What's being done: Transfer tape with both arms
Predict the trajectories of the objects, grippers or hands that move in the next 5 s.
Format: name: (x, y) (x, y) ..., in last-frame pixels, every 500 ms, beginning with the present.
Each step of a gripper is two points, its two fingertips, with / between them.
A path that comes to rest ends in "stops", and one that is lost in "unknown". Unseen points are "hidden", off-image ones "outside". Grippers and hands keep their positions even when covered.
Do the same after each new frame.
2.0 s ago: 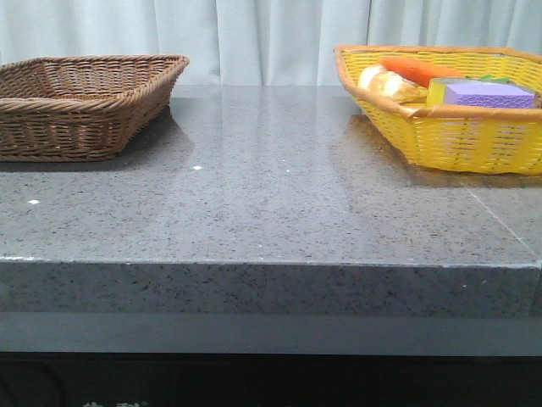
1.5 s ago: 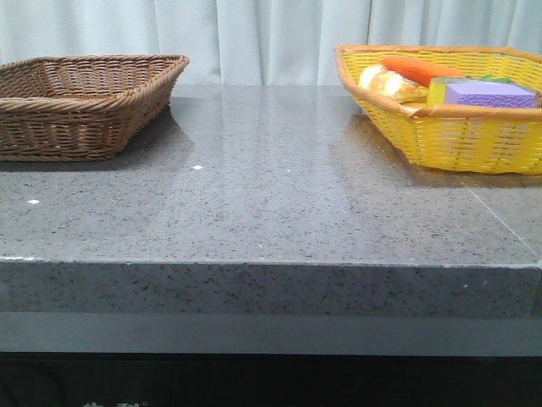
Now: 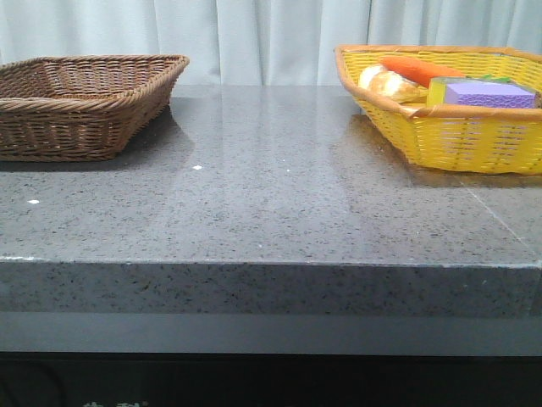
yellow tape roll: (482, 108) (482, 108) (482, 108) (482, 108) (482, 108) (482, 108) (482, 95) (447, 41) (318, 15) (242, 58) (240, 124)
robot's right gripper: outside outside outside outside outside (508, 77)/outside (508, 105)/(528, 109) (502, 35)/(521, 38) outside (261, 79)/(279, 78) (253, 99)/(291, 94)

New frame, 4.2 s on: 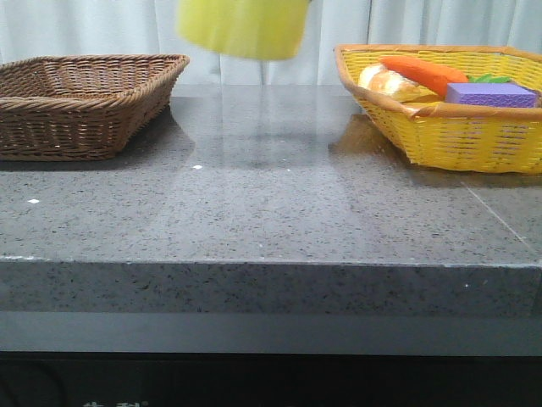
yellow tape roll: (243, 19) (241, 86) (240, 139) (240, 139) (240, 139) (240, 139) (240, 139) (240, 139) (240, 139) (240, 139) (194, 98)
robot's left gripper: outside outside outside outside outside outside outside (228, 29)/(268, 40) (251, 117)/(284, 137) (256, 138)/(273, 149) (260, 137)/(269, 142)
robot's right gripper: (271, 17)/(290, 19) (264, 109)/(283, 106) (256, 21)/(299, 20) outside outside outside stops

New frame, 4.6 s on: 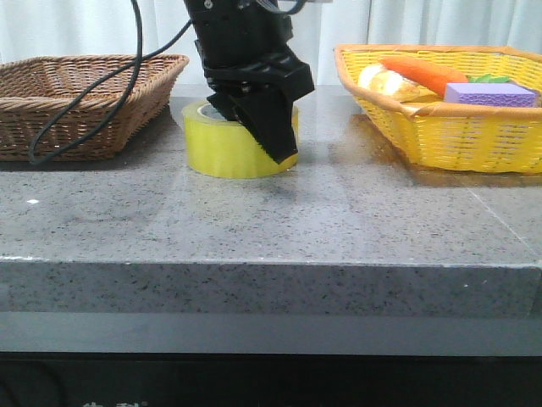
yellow tape roll: (240, 139) (181, 87) (123, 34) (81, 40) (71, 98) stops
robot's left gripper: (258, 139)/(269, 146) (264, 122)/(273, 127) outside (76, 32)/(87, 34) (76, 79)/(109, 84) (70, 17)/(108, 19) outside outside outside stops

